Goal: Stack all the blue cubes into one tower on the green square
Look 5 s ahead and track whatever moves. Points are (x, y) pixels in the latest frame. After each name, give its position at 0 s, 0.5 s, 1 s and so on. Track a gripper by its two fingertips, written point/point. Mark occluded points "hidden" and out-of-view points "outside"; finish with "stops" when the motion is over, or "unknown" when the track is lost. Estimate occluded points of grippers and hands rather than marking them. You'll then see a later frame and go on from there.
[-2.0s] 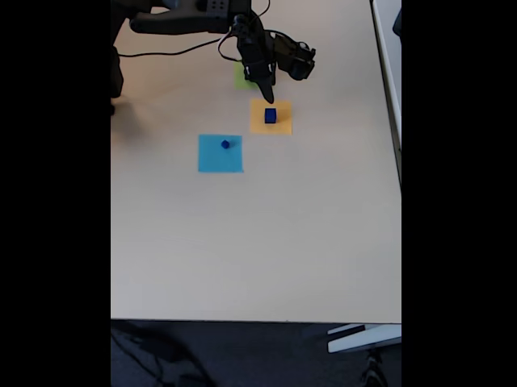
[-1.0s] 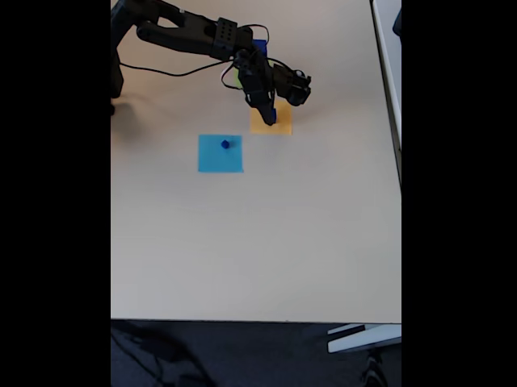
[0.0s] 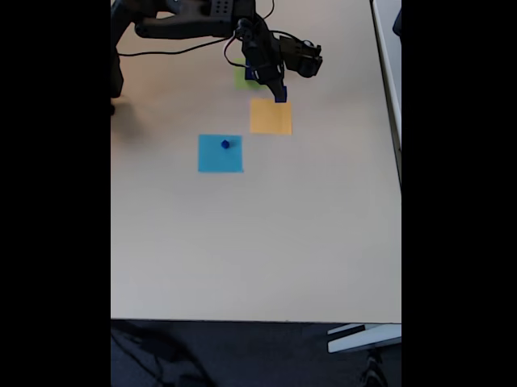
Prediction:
small blue cube: (280, 94) (278, 56) (277, 34) (268, 38) (263, 39) (261, 38) stops
gripper: (285, 89)/(285, 94) (283, 49)/(282, 56) (282, 29)/(282, 36) (271, 30)/(271, 36) (267, 34)/(267, 40) (266, 33)/(266, 39) (263, 36)/(262, 41) (263, 36)/(262, 41) (263, 36)/(263, 45) (286, 11)/(288, 21) (287, 17)/(287, 17)

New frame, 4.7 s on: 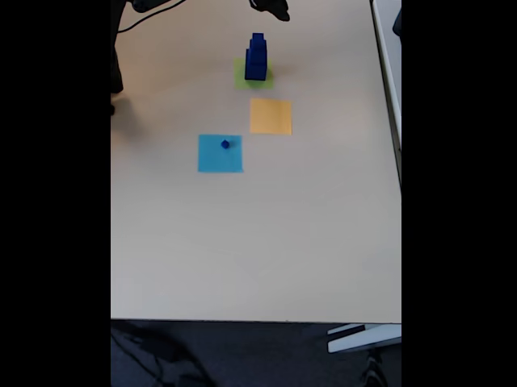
gripper: (290, 11)/(291, 18) (282, 23)/(282, 23) (276, 59)/(276, 59) (257, 102)/(256, 106) (243, 119)/(239, 129) (236, 126)/(232, 135) (231, 135)/(225, 146) (236, 139)/(227, 150) (231, 140)/(222, 150) (229, 141)/(221, 151) (230, 145)/(224, 152)

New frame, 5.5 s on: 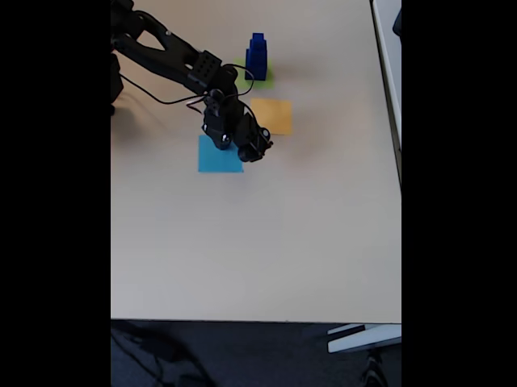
gripper: (229, 145)/(228, 146) (242, 139)/(242, 141) (266, 93)/(265, 95) (278, 47)/(278, 48) (264, 36)/(264, 38) (270, 25)/(270, 27) (263, 24)/(263, 26) (265, 28)/(265, 30) stops

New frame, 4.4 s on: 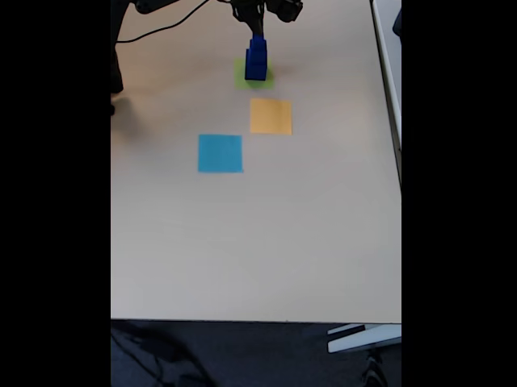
gripper: (264, 30)/(264, 32) (264, 31)/(264, 33) (264, 32)/(263, 33) (263, 33)/(263, 34) (263, 33)/(263, 35) (262, 34)/(262, 36) (263, 34)/(263, 41) (282, 18)/(284, 30) (294, 14)/(294, 14) (287, 10)/(287, 10) (270, 16)/(270, 16)

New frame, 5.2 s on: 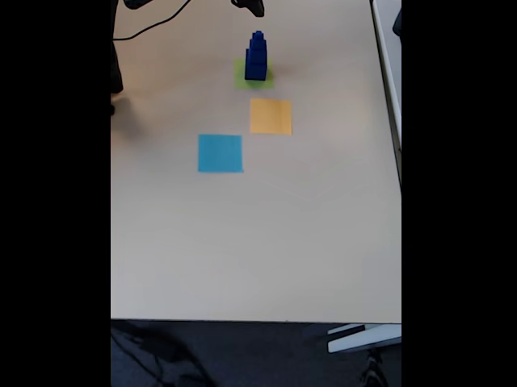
gripper: (265, 14)/(265, 14) (259, 16)/(259, 16) (255, 13)/(255, 13) (247, 18)/(247, 18) (246, 16)/(246, 16) (239, 20)/(239, 20) (224, 29)/(224, 29) (223, 40)/(223, 40) (218, 54)/(218, 54) (216, 66)/(216, 66) (213, 74)/(213, 74)

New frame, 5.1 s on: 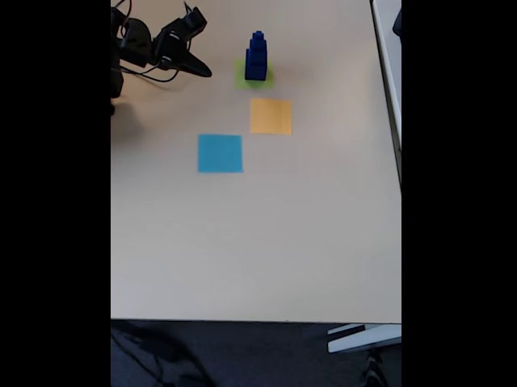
gripper: (212, 75)/(212, 75) (211, 75)/(211, 75) (201, 82)/(201, 82) (186, 88)/(186, 88) (185, 88)/(185, 88) (183, 90)/(183, 90) stops

